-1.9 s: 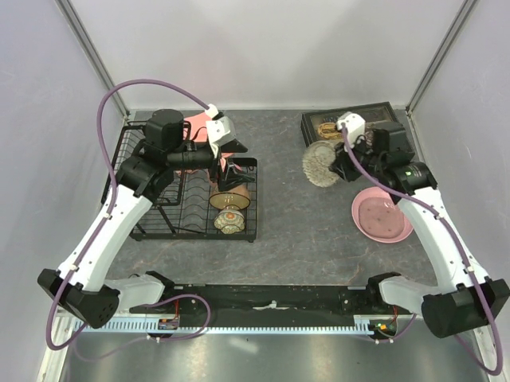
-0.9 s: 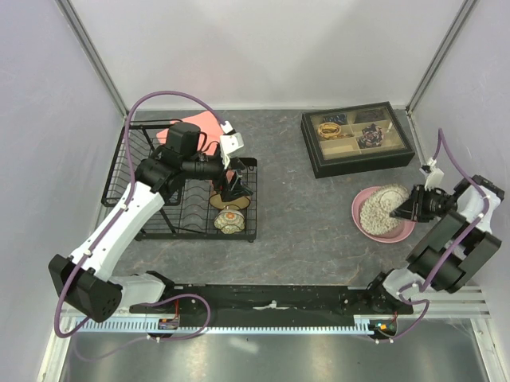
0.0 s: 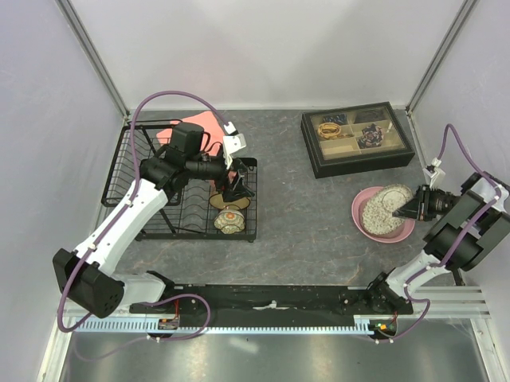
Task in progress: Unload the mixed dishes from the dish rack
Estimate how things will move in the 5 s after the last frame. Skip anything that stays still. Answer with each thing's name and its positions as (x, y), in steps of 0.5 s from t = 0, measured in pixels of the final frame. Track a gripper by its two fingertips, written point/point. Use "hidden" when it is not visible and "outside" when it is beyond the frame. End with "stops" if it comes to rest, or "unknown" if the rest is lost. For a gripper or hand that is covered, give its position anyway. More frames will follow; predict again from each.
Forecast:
robot's left gripper: (248, 171)/(255, 194) (249, 171)/(255, 193) (248, 171)/(255, 193) (249, 171)/(255, 193) (248, 172)/(255, 194) (248, 172)/(255, 194) (235, 164)/(245, 187) (231, 164)/(239, 189) (232, 180)/(238, 202) (229, 178)/(235, 197) (229, 183)/(234, 199)
robot's right gripper: (394, 213)/(396, 213) (388, 208)/(390, 208) (390, 206)/(392, 206) (387, 207)/(394, 208) (387, 211)/(397, 212) (390, 208)/(405, 209) (396, 196)/(419, 194) (386, 193)/(410, 186) (379, 196)/(403, 189) (375, 201)/(398, 196) (373, 204)/(396, 199)

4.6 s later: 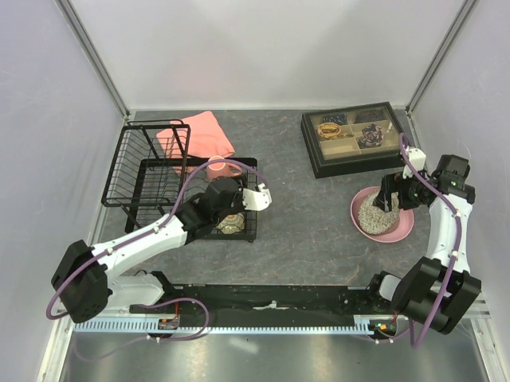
robot's left gripper: (230, 178)/(235, 195) (230, 182)/(235, 198) (230, 183)/(235, 196) (232, 182)/(234, 189) (228, 183)/(229, 186) stops

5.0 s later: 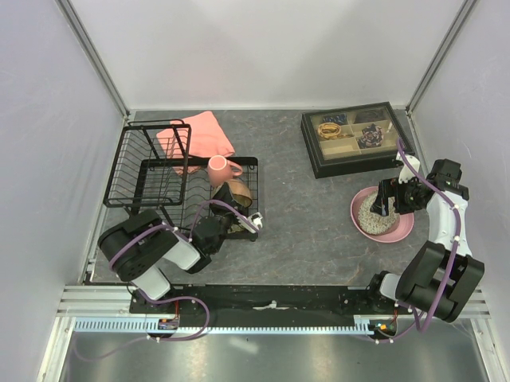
brown bowl: (233, 194) (233, 194) (232, 194) (232, 194) (231, 193) (231, 193) (231, 191) (233, 188) (233, 179) (232, 161) (242, 173)
robot's left gripper: (228, 183)/(229, 185) (228, 184)/(229, 185) (228, 184)/(229, 185) (228, 184)/(229, 185) (229, 183)/(229, 184) (229, 182)/(230, 183) (230, 180)/(231, 181) (232, 177)/(233, 178) (233, 172)/(233, 174) (221, 151)/(222, 152) (234, 155)/(235, 156)

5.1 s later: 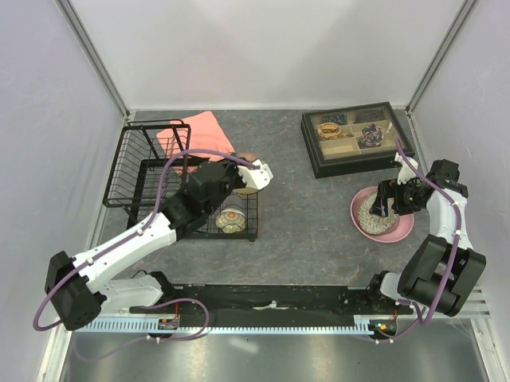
brown bowl: (243, 174) (268, 188) (288, 187) (305, 189) (317, 195) (324, 205) (326, 211) stops
robot's left gripper: (236, 154)/(237, 156) (261, 163)/(262, 165) (281, 167)/(281, 169) (301, 168)/(302, 170) (311, 183)/(312, 184) (319, 192)/(320, 193) (320, 197)/(321, 198) (322, 199)/(322, 201) (323, 197)/(325, 201) (323, 197)/(325, 201) (317, 196)/(320, 205)
robot's right gripper: (371, 211)/(391, 207) (371, 209)/(392, 205) (370, 207)/(392, 201) (371, 205)/(394, 199) (377, 200)/(402, 194) (378, 200)/(403, 194) stops

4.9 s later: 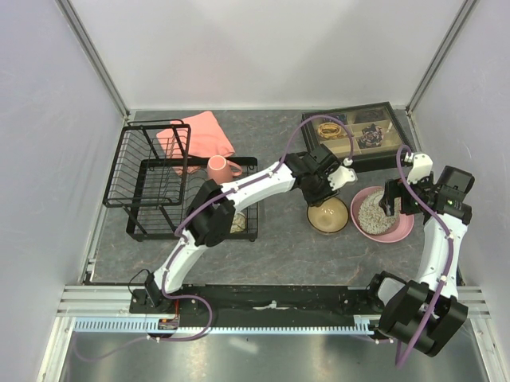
small flower-patterned dish: (231, 220) (231, 220) (231, 220) (231, 220) (231, 220) (231, 220) (231, 220) (231, 220) (232, 219) (231, 217) (234, 208)
robot's left gripper: (317, 198)/(320, 206) (315, 181)/(321, 196) (268, 158)/(277, 177) (233, 183)/(242, 203) (222, 194)/(232, 212) (222, 198)/(231, 216) (224, 201)/(231, 215) (227, 207)/(229, 211) (226, 207)/(227, 209) (225, 206)/(226, 207) (227, 195)/(228, 196)

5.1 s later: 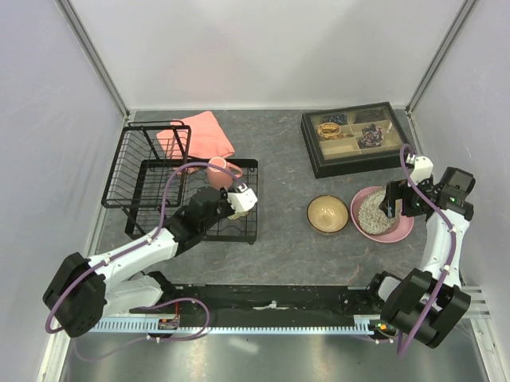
small flower-patterned dish: (234, 206) (238, 193) (251, 175) (273, 170) (297, 175) (313, 190) (328, 206) (327, 213) stops
robot's left gripper: (228, 193)/(228, 194) (231, 181)/(232, 182) (242, 158)/(243, 159) (266, 157)/(267, 158) (295, 161)/(295, 162) (319, 176)/(319, 177) (326, 195)/(327, 196) (324, 203)/(325, 204) (326, 202)/(326, 203) (323, 201)/(323, 202) (323, 206)/(323, 207)

